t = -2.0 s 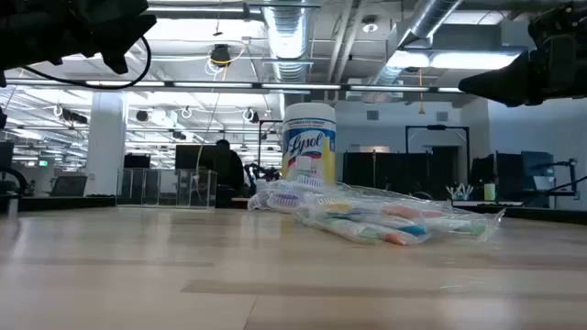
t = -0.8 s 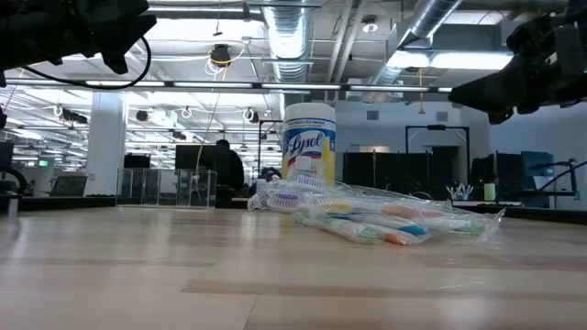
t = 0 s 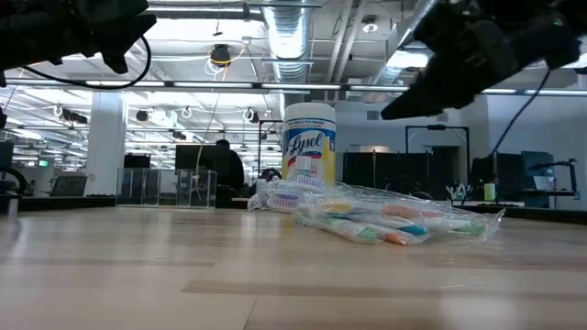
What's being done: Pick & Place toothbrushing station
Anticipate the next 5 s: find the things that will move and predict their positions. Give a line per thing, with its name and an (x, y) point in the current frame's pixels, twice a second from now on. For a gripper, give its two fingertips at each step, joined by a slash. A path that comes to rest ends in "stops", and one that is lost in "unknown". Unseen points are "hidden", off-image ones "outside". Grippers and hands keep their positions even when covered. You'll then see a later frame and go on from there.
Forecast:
wrapped gray toothbrush: (369, 193) (369, 193) (369, 194) (369, 195) (370, 196) (369, 193) (364, 179) (300, 92) (256, 35) (251, 21) (250, 15)
robot's left gripper: (156, 20)/(149, 7) (156, 20)/(149, 7) (158, 22)/(150, 10) (160, 25)/(152, 13) (159, 24)/(152, 12) (159, 23)/(152, 11) (159, 22)/(151, 10) (160, 23)/(153, 11) (160, 22)/(152, 9) (179, 25)/(173, 12) (218, 14)/(214, 2)
robot's right gripper: (379, 118)/(377, 119) (349, 140)/(345, 141) (336, 169)/(331, 168) (325, 188)/(320, 185) (329, 193)/(325, 190) (332, 195)/(331, 194) (321, 169)/(321, 169) (253, 56)/(253, 56) outside outside outside

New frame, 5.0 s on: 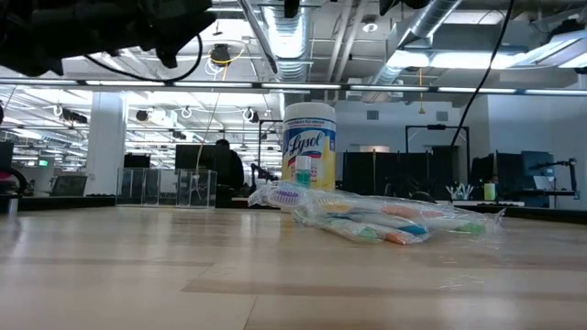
wrapped gray toothbrush: (249, 15) (251, 15) (251, 16) (252, 15) (252, 16) (221, 43) (203, 82) (188, 100) (173, 109) (158, 119) (148, 135)
robot's left gripper: (216, 16)/(213, 3) (237, 3)/outside outside outside outside (212, 19)/(211, 19) (200, 68)/(200, 68) (199, 85)/(200, 85) (177, 84)/(178, 84) (161, 103)/(162, 103) (150, 125)/(151, 126)
robot's right gripper: outside outside outside outside outside outside outside (232, 8)/(233, 15) (239, 32)/(239, 39) stops

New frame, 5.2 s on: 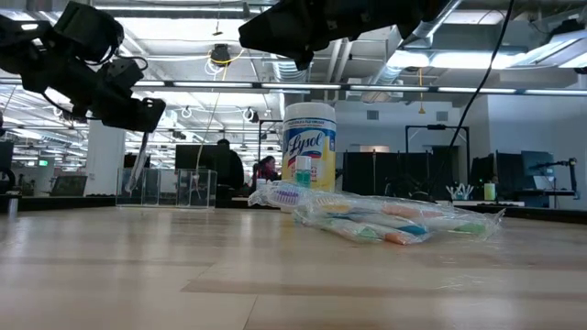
wrapped gray toothbrush: (144, 143) (143, 152) (139, 157) (129, 158) (124, 158) stops
wrapped green toothbrush: (328, 201) (328, 201) (328, 201) (328, 201) (328, 201) (328, 201) (328, 201) (328, 201) (328, 201) (336, 203) (342, 204)
robot's left gripper: (147, 129)/(151, 130) (146, 131)/(150, 132) (136, 129)/(148, 132) (124, 118)/(138, 122) (123, 94)/(138, 97) (159, 84)/(169, 82) (192, 77)/(192, 69) (201, 78)/(198, 70) (204, 83)/(199, 73) stops
robot's right gripper: (240, 35)/(240, 42) (240, 35)/(240, 42) (240, 35)/(240, 42) (241, 36)/(241, 44) (241, 36)/(241, 44) (241, 36)/(241, 44) (256, 70)/(256, 76) (290, 114)/(288, 119) (314, 169)/(311, 171) (319, 191)/(316, 191) (325, 195)/(322, 195)

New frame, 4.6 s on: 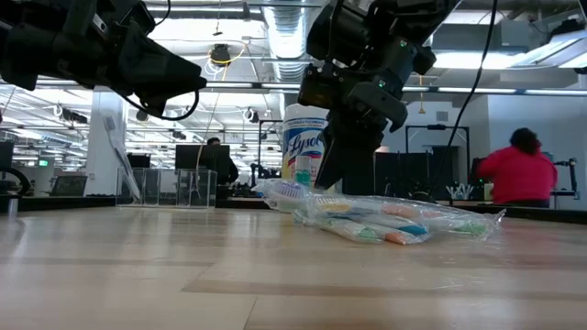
wrapped green toothbrush: (338, 204) (343, 204) (349, 205) (357, 206) (332, 181) (280, 105) (256, 62) (243, 38) (240, 31) stops
robot's left gripper: (205, 83)/(201, 73) (205, 83)/(200, 73) (205, 83)/(200, 74) (205, 83)/(200, 74) (205, 84)/(200, 73) (205, 84)/(200, 74) (210, 51)/(206, 41) (210, 25)/(207, 14) (210, 13)/outside (224, 4)/outside outside
robot's right gripper: (318, 189)/(316, 190) (327, 196)/(324, 196) (339, 201)/(336, 201) (342, 203)/(342, 203) (306, 166)/(306, 166) (264, 87)/(264, 87) (240, 38)/(240, 38) (231, 9)/(231, 9) outside stops

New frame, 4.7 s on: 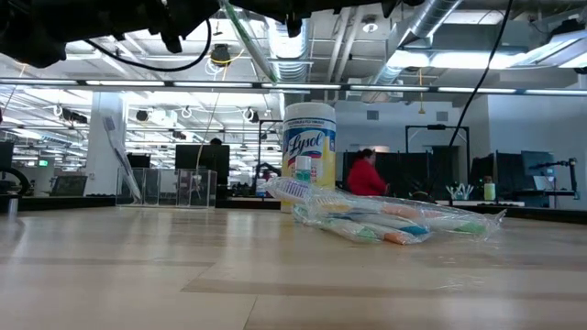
wrapped green toothbrush: (239, 28) (238, 31) (238, 33) (227, 44) (203, 59) (185, 75) (177, 89) (168, 104) (159, 119) (151, 134) (146, 147)
robot's left gripper: outside outside outside (217, 7)/(217, 7) (195, 27)/(195, 27) (186, 54)/(186, 54) (183, 72)/(183, 72) (173, 87)/(173, 87) (162, 97)/(162, 97) (156, 118)/(156, 118) (151, 128)/(152, 128)
robot's right gripper: outside (230, 0)/(230, 0) (233, 13)/(233, 14) (239, 34)/(241, 41) (242, 42)/(244, 48) (239, 36)/(241, 43) (239, 37)/(241, 43) (240, 44)/(242, 50) stops

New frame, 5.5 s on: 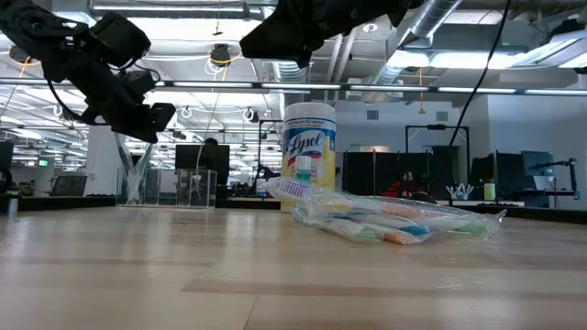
wrapped green toothbrush: (147, 157) (146, 159) (149, 166) (151, 171) stops
wrapped purple-bristled toothbrush: (357, 204) (357, 204) (357, 204) (357, 204) (357, 204) (357, 204) (357, 204) (357, 204) (355, 199) (353, 193) (350, 187)
robot's left gripper: (152, 141)/(154, 141) (148, 140)/(154, 141) (148, 127)/(160, 128) (173, 115)/(181, 111) (197, 80)/(198, 72) (203, 53)/(200, 41) (211, 65)/(208, 52) (212, 60)/(208, 47) stops
robot's right gripper: (241, 47)/(243, 53) (241, 48)/(243, 54) (241, 48)/(243, 54) (249, 62)/(250, 68) (277, 96)/(277, 100) (313, 124)/(310, 128) (333, 155)/(327, 158) (325, 187)/(320, 189) (320, 193)/(317, 193) (326, 199)/(326, 199) (316, 170)/(316, 170)

